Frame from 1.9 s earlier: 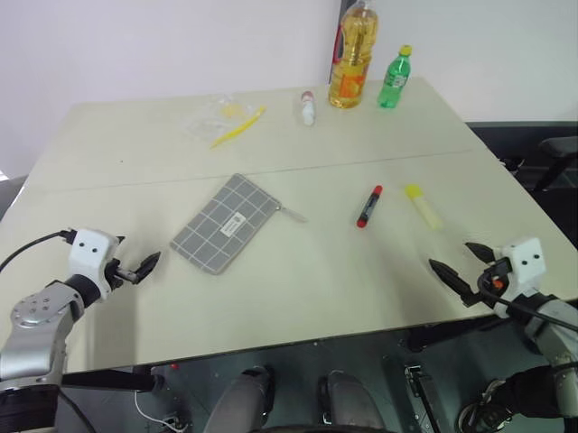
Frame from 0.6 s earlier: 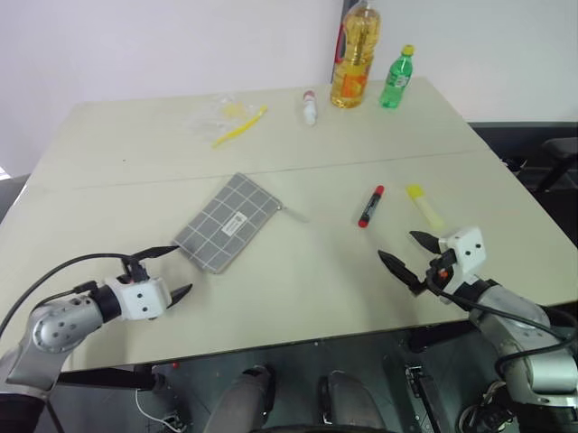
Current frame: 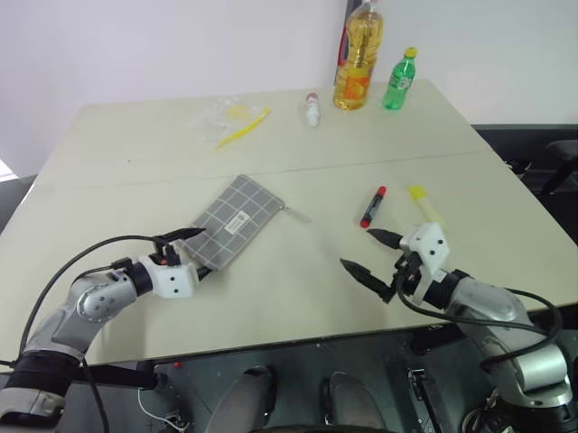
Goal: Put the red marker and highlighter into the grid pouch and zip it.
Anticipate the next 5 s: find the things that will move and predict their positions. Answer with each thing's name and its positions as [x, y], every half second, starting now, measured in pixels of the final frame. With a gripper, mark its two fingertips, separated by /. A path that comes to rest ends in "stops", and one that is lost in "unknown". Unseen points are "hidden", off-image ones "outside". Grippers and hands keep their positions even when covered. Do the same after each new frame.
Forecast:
gray grid zipper pouch: [229, 225] [229, 219] [266, 206] [281, 209] [297, 213] [304, 218] [269, 216] [265, 212] [308, 217] [333, 216] [304, 196]
left gripper: [206, 229]/[215, 266] [213, 246]/[211, 253] [231, 229]/[235, 233] [243, 230]/[247, 234] [255, 231]/[259, 235] [270, 243]/[273, 247] [284, 250]/[287, 254] [287, 244]/[290, 249] [287, 238]/[289, 243] [287, 230]/[289, 235] [263, 207]/[266, 211]
right gripper: [340, 259]/[367, 231] [326, 268]/[350, 235] [342, 209]/[359, 198] [346, 209]/[357, 201] [349, 209]/[356, 204] [331, 221]/[335, 217] [301, 240]/[305, 235] [290, 247]/[295, 241] [292, 249]/[298, 241] [294, 258]/[303, 240] [349, 233]/[372, 210]

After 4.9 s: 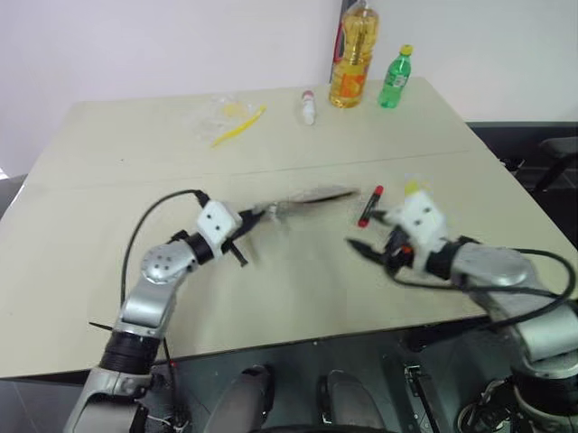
gray grid zipper pouch: [305, 199] [301, 185] [303, 188] [305, 189] [318, 199] [327, 216] [336, 232] [334, 216] [330, 198] [324, 194] [318, 191]
red and black marker: [369, 206] [369, 206] [383, 204] [391, 206] [371, 206] [363, 223] hidden hidden hidden hidden hidden
yellow highlighter: [424, 206] hidden hidden [424, 206] [424, 206] [424, 206] [424, 206] [424, 206] [424, 206] [413, 212] [403, 219]
left gripper: [263, 208]/[266, 213] [265, 199]/[267, 204] [267, 204]/[269, 209] [271, 209]/[274, 214] [279, 217]/[282, 221] [285, 230]/[287, 235] [292, 246]/[293, 253] [289, 228]/[291, 234] [285, 207]/[288, 211] [281, 204]/[284, 208] [276, 201]/[279, 204]
right gripper: [346, 239]/[368, 214] [363, 207]/[387, 197] [377, 207]/[392, 199] [393, 215]/[399, 209] [379, 218]/[386, 209] [370, 229]/[374, 221] [346, 238]/[349, 228] [383, 228]/[396, 218] [428, 215]/[448, 207] [419, 224]/[435, 213] [409, 233]/[422, 220]

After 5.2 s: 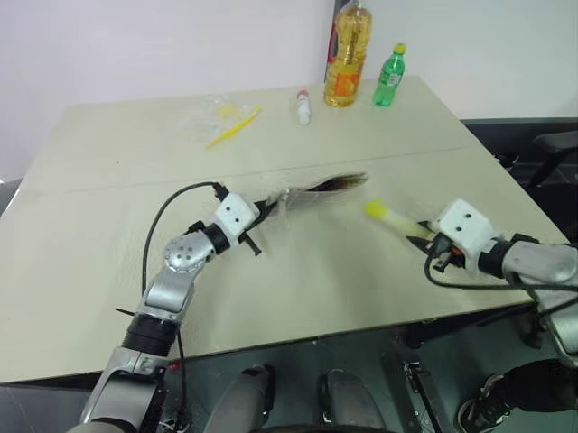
gray grid zipper pouch: [316, 189] [317, 198] [320, 206] [322, 207] [322, 210] [337, 228] [346, 224] [351, 190] [351, 183] [340, 195] [329, 208]
yellow highlighter: [398, 222] [386, 218] [378, 216] [386, 212] [380, 213] [361, 235] [345, 232] hidden hidden hidden hidden
left gripper: [275, 199]/[277, 203] [276, 212]/[279, 216] [279, 225]/[282, 229] [281, 228]/[284, 233] [284, 232]/[287, 237] [290, 240]/[293, 246] [294, 239]/[297, 244] [308, 202]/[313, 206] [309, 197]/[315, 202] [294, 204]/[302, 211] [278, 211]/[289, 220]
right gripper: [406, 236]/[417, 223] [395, 234]/[405, 219] [388, 232]/[397, 216] [396, 228]/[406, 212] [390, 228]/[399, 212] [384, 243]/[385, 226] [366, 244]/[370, 206] [335, 215]/[353, 188] [331, 203]/[348, 191] [360, 201]/[376, 189] [388, 199]/[403, 188]

